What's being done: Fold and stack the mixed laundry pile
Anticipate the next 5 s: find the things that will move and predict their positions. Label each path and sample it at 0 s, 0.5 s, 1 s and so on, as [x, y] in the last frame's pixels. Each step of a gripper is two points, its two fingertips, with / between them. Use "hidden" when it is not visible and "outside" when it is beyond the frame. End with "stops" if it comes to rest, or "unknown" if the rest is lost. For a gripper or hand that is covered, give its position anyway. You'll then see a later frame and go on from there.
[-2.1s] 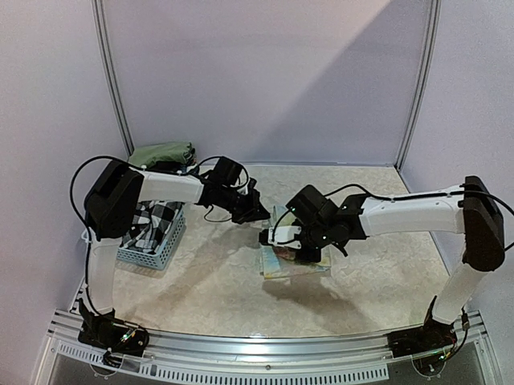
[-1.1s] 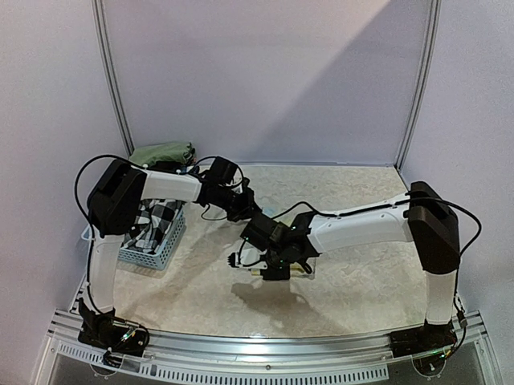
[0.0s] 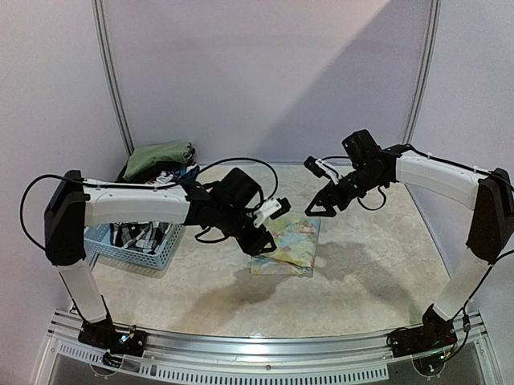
robot's left gripper: [266, 237]/[274, 248] [265, 247]/[267, 260] [271, 257]/[271, 257] [275, 256]/[275, 256] [268, 267]/[268, 267] [267, 235]/[273, 247] [273, 260]/[273, 260] [271, 262]/[271, 262] [272, 261]/[272, 261] [272, 260]/[272, 260] [260, 235]/[274, 235]
robot's right gripper: [306, 214]/[316, 204] [311, 217]/[321, 209] [313, 219]/[322, 212] [316, 220]/[325, 214] [313, 230]/[321, 226] [313, 225]/[319, 221] [295, 259]/[297, 260] [293, 267]/[296, 270] [299, 243]/[302, 246] [307, 218]/[311, 222] [307, 178]/[316, 179]

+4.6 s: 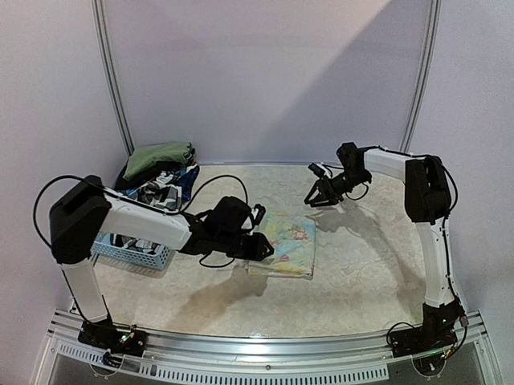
pastel floral cloth: [284, 245] [284, 245] [284, 244] [283, 244] [282, 244] [282, 244] [283, 244] [285, 233] stops
robot's left gripper: [268, 251]/[273, 252] [235, 258]/[257, 254] [262, 285]/[271, 269] [261, 268]/[275, 242] [216, 200]/[244, 189] [207, 188]/[240, 181] [208, 251]/[239, 243] [224, 247]/[249, 234] [237, 232]/[258, 218] [242, 225]/[257, 211] [250, 222]/[260, 214]
robot's right gripper: [307, 202]/[313, 206] [299, 182]/[308, 182] [298, 218]/[306, 218] [313, 243]/[321, 245] [332, 228]/[349, 232] [321, 193]/[323, 188] [270, 243]/[274, 241] [273, 222]/[280, 224] [291, 199]/[299, 200] [299, 231]/[307, 230] [297, 230]/[304, 230]

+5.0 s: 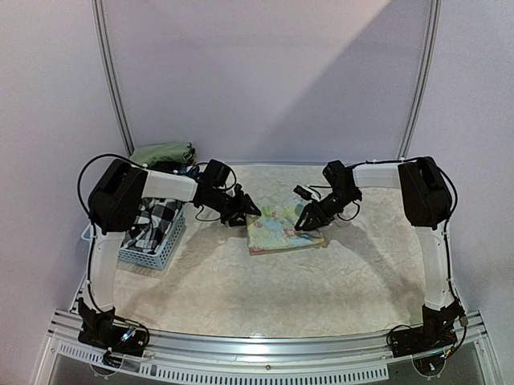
pastel floral cloth: [284, 229] [261, 217] [238, 206] [220, 184] [208, 164] [197, 150] [186, 139] [170, 140] [162, 143] [161, 147] [161, 151]
robot's left gripper: [250, 222]/[260, 215] [253, 200]/[253, 200] [221, 184]/[221, 184] [205, 152]/[206, 152] [203, 138]/[203, 138] [191, 110]/[191, 110] [178, 114]/[179, 114] [153, 112]/[154, 112] [153, 132]/[153, 132] [143, 135]/[143, 135] [140, 134]/[148, 139]
robot's right gripper: [297, 230]/[304, 230] [310, 227]/[317, 226] [320, 226]/[326, 223] [321, 231]/[328, 229] [320, 236]/[327, 234] [320, 238]/[327, 236] [320, 241]/[327, 239] [320, 246]/[326, 245] [318, 248]/[324, 248] [315, 250]/[321, 249] [314, 251]/[320, 250]

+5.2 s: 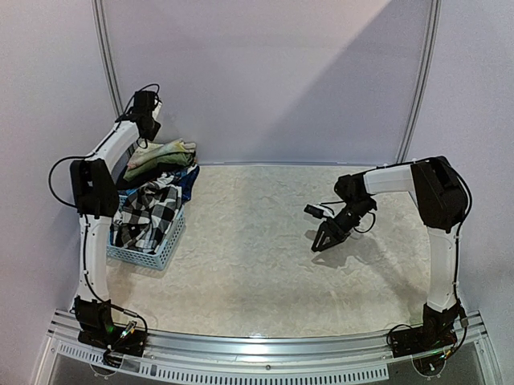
black and white plaid shirt: [147, 218] [147, 218] [147, 218] [147, 218] [144, 207] [171, 155] [260, 156] [305, 192] [300, 215] [296, 236] [299, 236]
robot's left gripper: [135, 122]/[150, 130] [144, 74]/[177, 85] [128, 185]/[157, 197] [128, 191]/[148, 196] [139, 177]/[139, 177] [160, 42]/[160, 42] [275, 46]/[275, 46] [342, 131]/[342, 131] [339, 169]/[352, 167] [243, 176]/[258, 183] [205, 218]/[219, 226]
robot's right gripper: [314, 251]/[320, 250] [343, 209]/[357, 197] [383, 200]/[405, 193] [380, 202]/[400, 193] [378, 204]/[397, 196] [377, 207]/[396, 198] [377, 208]/[396, 199] [383, 210]/[405, 201] [389, 197]/[406, 186] [357, 233]/[360, 218] [325, 250]/[327, 230]

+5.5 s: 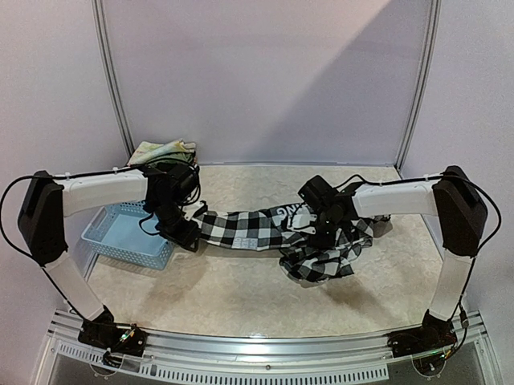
black and white plaid shirt: [301, 236] [319, 230] [343, 223] [354, 227] [355, 227] [352, 221] [324, 184] [325, 233] [323, 260] stops
robot's left gripper: [182, 244]/[196, 250] [167, 241]/[181, 249] [185, 220]/[199, 224] [266, 231]/[281, 230] [293, 242]/[305, 239] [298, 242]/[298, 242] [233, 161]/[233, 161] [215, 193]/[216, 193] [230, 185]/[244, 186] [253, 216]/[266, 214] [272, 212]/[279, 209]
robot's right gripper: [314, 243]/[316, 228] [322, 184]/[323, 181] [380, 161]/[381, 160] [390, 176]/[391, 175] [389, 174]/[389, 174] [386, 170]/[386, 169] [390, 135]/[390, 135] [402, 160]/[403, 160] [413, 212]/[414, 212] [414, 224]/[414, 224] [410, 222]/[410, 222]

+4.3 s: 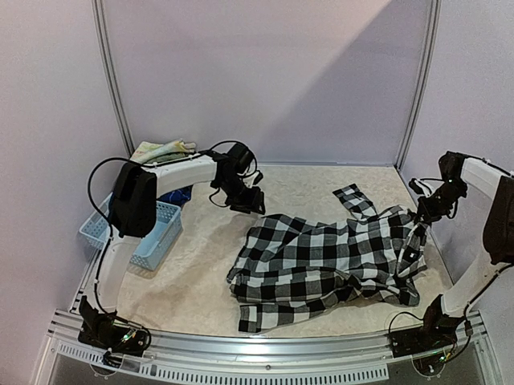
black and white plaid shirt: [323, 261] [323, 261] [323, 261] [322, 254] [318, 228] [311, 219] [309, 259] [307, 264] stops
robot's left gripper: [250, 212]/[263, 212] [267, 212]/[276, 209] [267, 217]/[275, 215] [259, 211]/[259, 211] [229, 157]/[229, 157] [197, 124]/[197, 124] [191, 210]/[204, 211] [221, 226]/[235, 226] [228, 230]/[241, 229] [229, 237]/[239, 236] [238, 237]/[240, 237]
robot's right gripper: [415, 223]/[416, 223] [410, 225]/[411, 225] [408, 220]/[408, 220] [404, 202]/[404, 202] [400, 168]/[401, 168] [418, 136]/[418, 136] [406, 219]/[407, 219] [402, 243]/[402, 243] [401, 238]/[401, 238] [400, 235]/[400, 235] [399, 233]/[399, 233]

